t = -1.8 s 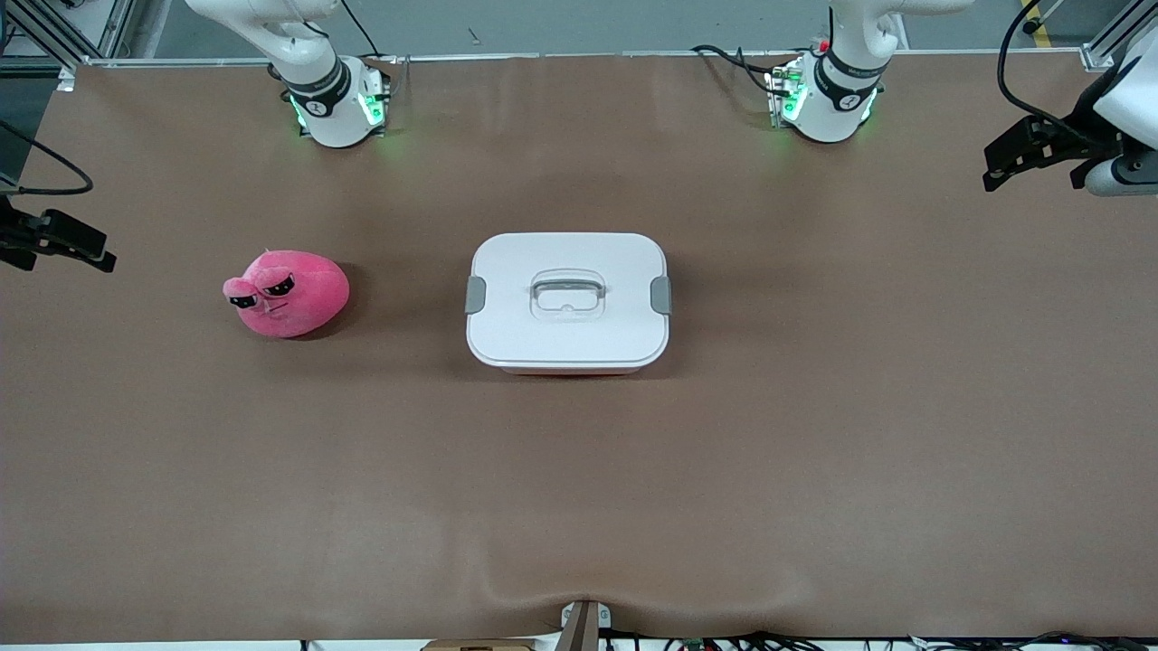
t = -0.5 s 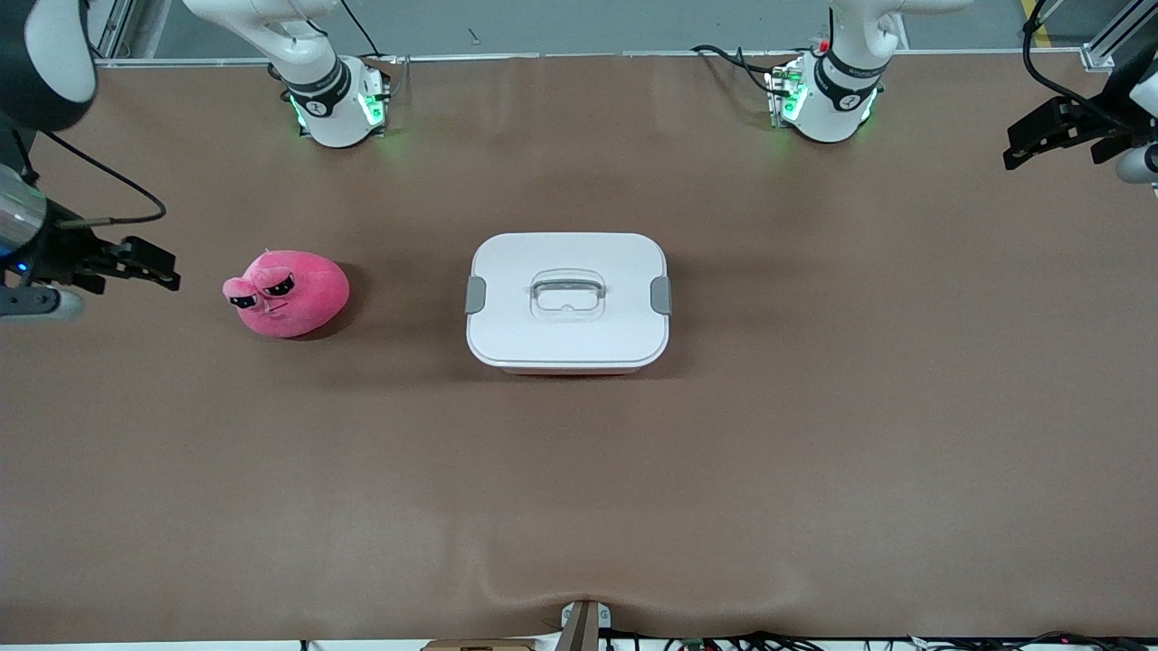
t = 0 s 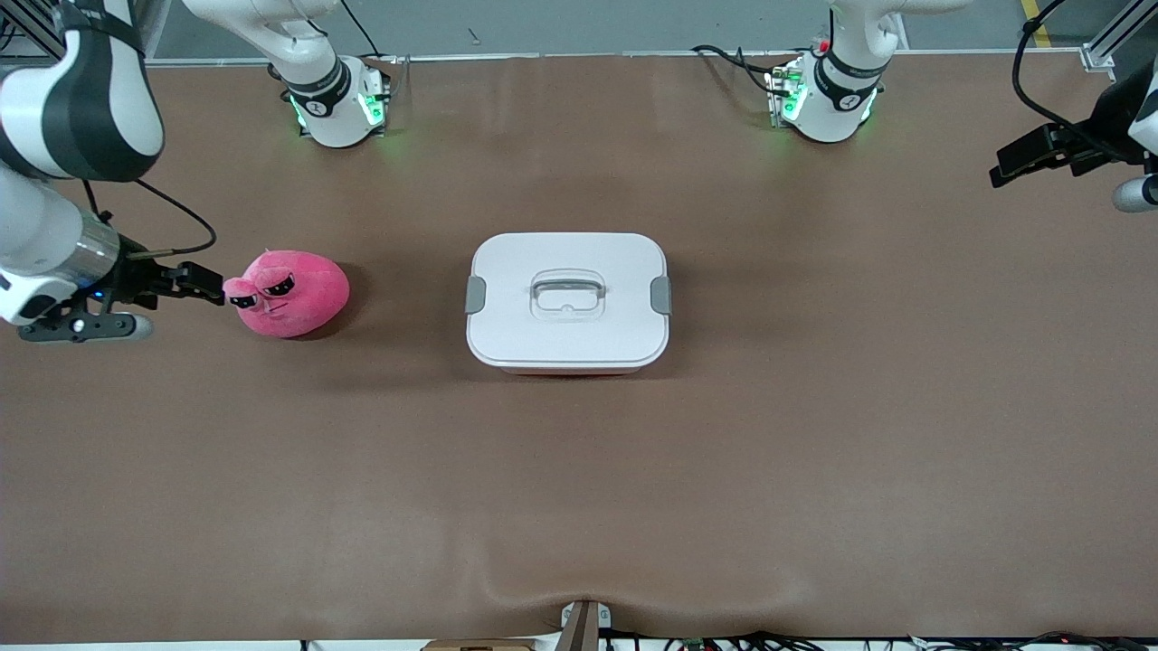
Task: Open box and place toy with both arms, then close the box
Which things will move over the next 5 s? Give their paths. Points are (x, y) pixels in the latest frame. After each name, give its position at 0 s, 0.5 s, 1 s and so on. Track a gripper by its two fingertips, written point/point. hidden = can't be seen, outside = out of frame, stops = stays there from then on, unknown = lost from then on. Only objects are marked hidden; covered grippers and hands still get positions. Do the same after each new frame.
pink plush toy: (288, 293) (288, 293) (288, 293) (288, 293) (280, 296) (267, 302) (254, 307) (243, 307) (233, 303) (241, 304) (254, 307)
robot's left gripper: (994, 181)/(1068, 170) (890, 187)/(957, 159) (779, 217)/(825, 170) (691, 251)/(707, 193) (633, 271)/(632, 216) (592, 281)/(586, 232) (578, 292)/(575, 248) (567, 299)/(567, 263) (565, 295)/(565, 272) (564, 287)/(564, 283) (564, 288)/(564, 285)
robot's right gripper: (159, 303)/(221, 299) (195, 293)/(252, 287) (222, 284)/(274, 273) (239, 278)/(285, 268) (257, 274)/(278, 270) (263, 275)/(266, 274) (225, 272)/(228, 271) (196, 263)/(199, 263) (184, 262)/(186, 261) (191, 263)/(194, 262) (211, 265)/(214, 264)

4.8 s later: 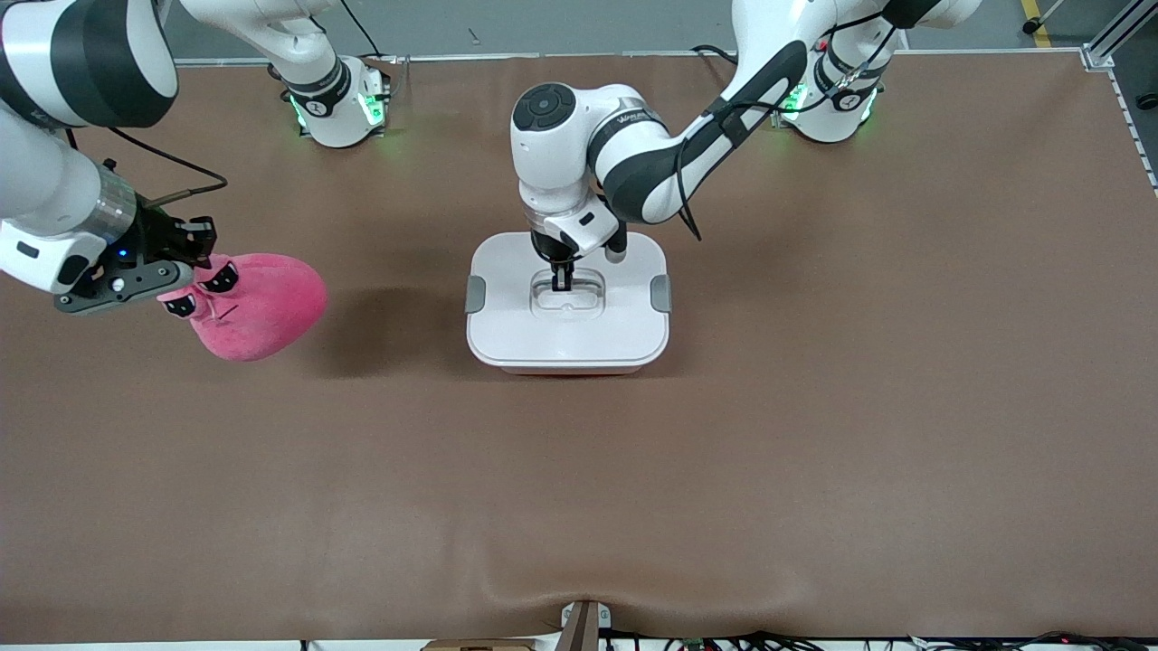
pink plush toy: (248, 306) (264, 310) (284, 312) (327, 308) (379, 291) (449, 279) (515, 270) (511, 281) (507, 291) stops
white box lid with grey handle: (568, 300) (585, 296) (614, 296) (709, 315) (740, 308) (761, 310) (780, 313) stops
robot's left gripper: (564, 288)/(564, 285) (563, 281)/(563, 278) (613, 287)/(613, 283) (720, 311)/(721, 306) (745, 302)/(747, 298) (775, 310)/(777, 305) (788, 307)/(790, 303) stops
robot's right gripper: (203, 264)/(207, 263) (218, 269)/(221, 268) (248, 271)/(250, 269) (292, 262)/(295, 260) (342, 246)/(344, 244) (428, 238)/(430, 236) (490, 224)/(492, 221) (486, 241)/(487, 239) (483, 246)/(483, 243) (487, 252)/(487, 250) (485, 258)/(485, 255)

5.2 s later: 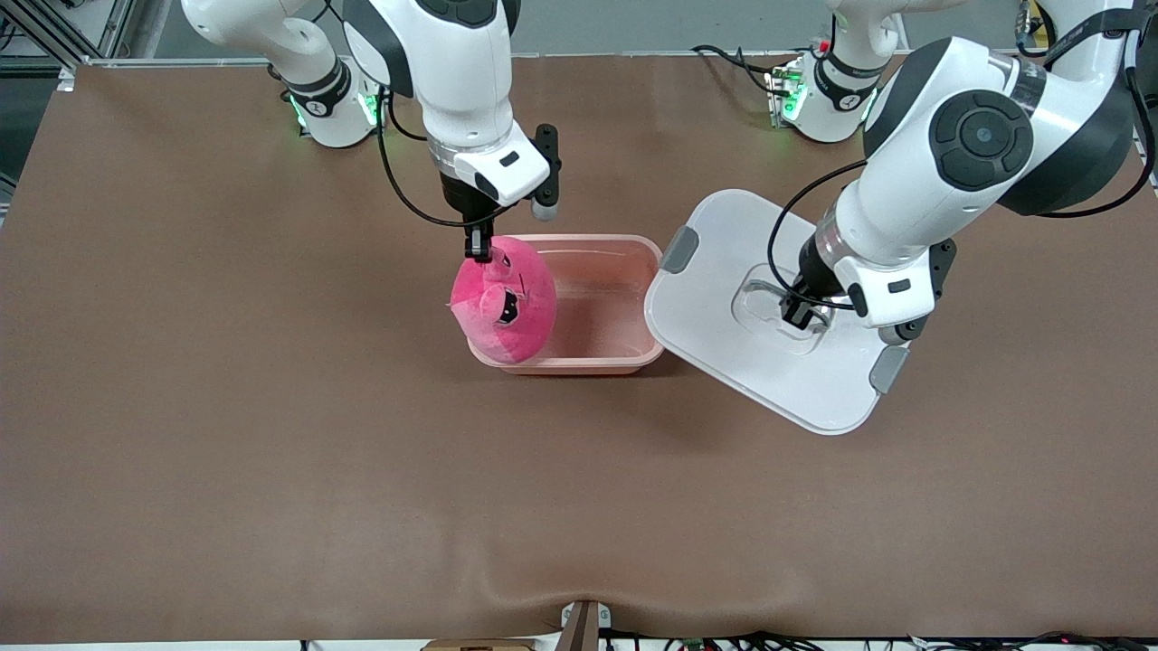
pink plush toy: (505, 300) (546, 305) hidden hidden hidden hidden hidden hidden hidden hidden hidden
white box lid with grey handle: (778, 311) (778, 311) (749, 309) (700, 305) (650, 301) (601, 303) (577, 302) stops
robot's left gripper: (786, 306)/(788, 301) (786, 305)/(788, 301) (786, 305)/(788, 301) (756, 294)/(758, 290) (662, 293)/(663, 289) (593, 295)/(593, 292) (572, 290)/(572, 286) (566, 284)/(566, 281) stops
robot's right gripper: (484, 259)/(484, 256) (483, 265)/(484, 253) (480, 281)/(483, 233) (424, 309)/(436, 253) (287, 337)/(322, 279) (168, 330)/(223, 280) (95, 297)/(167, 265) (23, 275)/(99, 255) (12, 251)/(86, 252) (36, 248)/(106, 253) (39, 254)/(110, 258)

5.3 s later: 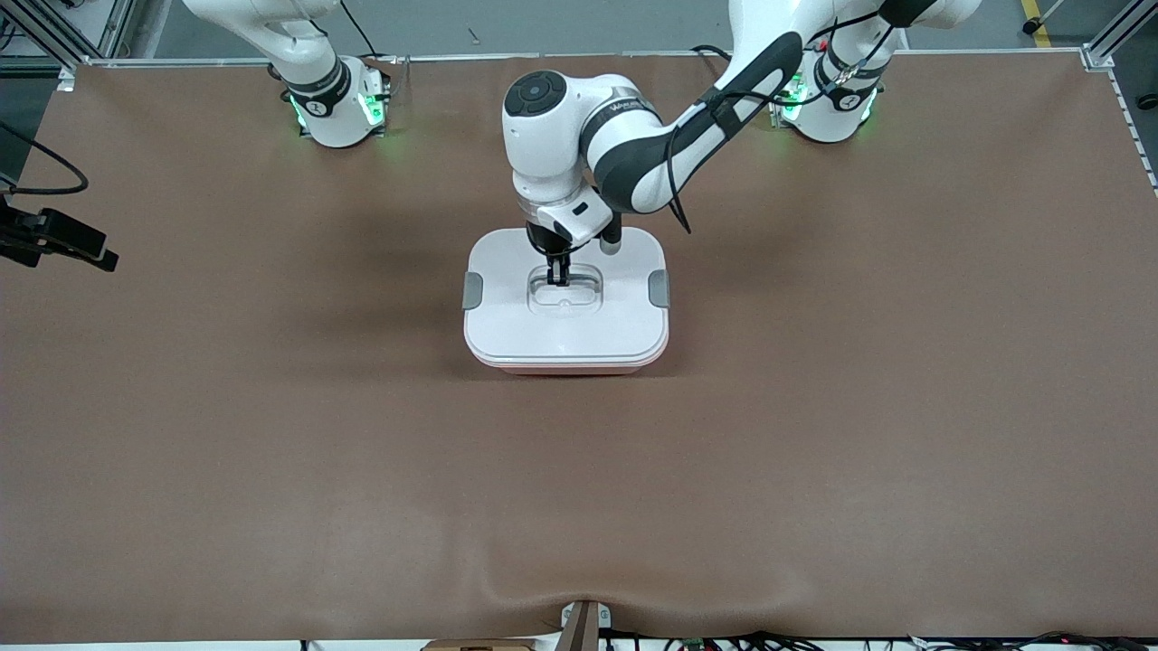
robot's left gripper: (562, 283)/(562, 280) (563, 287)/(563, 283) (564, 287)/(564, 284) (564, 287)/(564, 284) (565, 289)/(565, 286) (567, 299)/(568, 281) (555, 288)/(558, 242) (653, 307)/(674, 254) (765, 311)/(800, 258) (876, 291)/(928, 247) (970, 245)/(1041, 219)
robot's right gripper: (43, 261)/(114, 265) (51, 262)/(121, 266) (51, 254)/(120, 258) (55, 250)/(124, 254) (59, 253)/(129, 255) stops

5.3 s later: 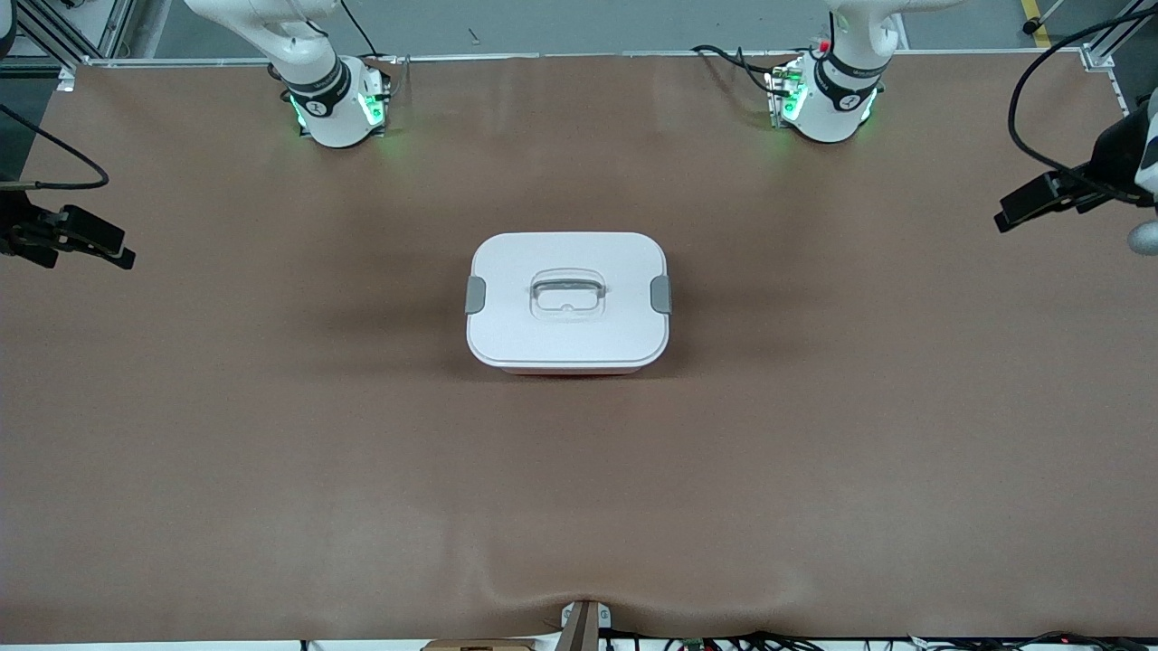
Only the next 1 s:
robot's left gripper: (1002, 223)/(1074, 206) (988, 176)/(1062, 165) (983, 184)/(1057, 174)

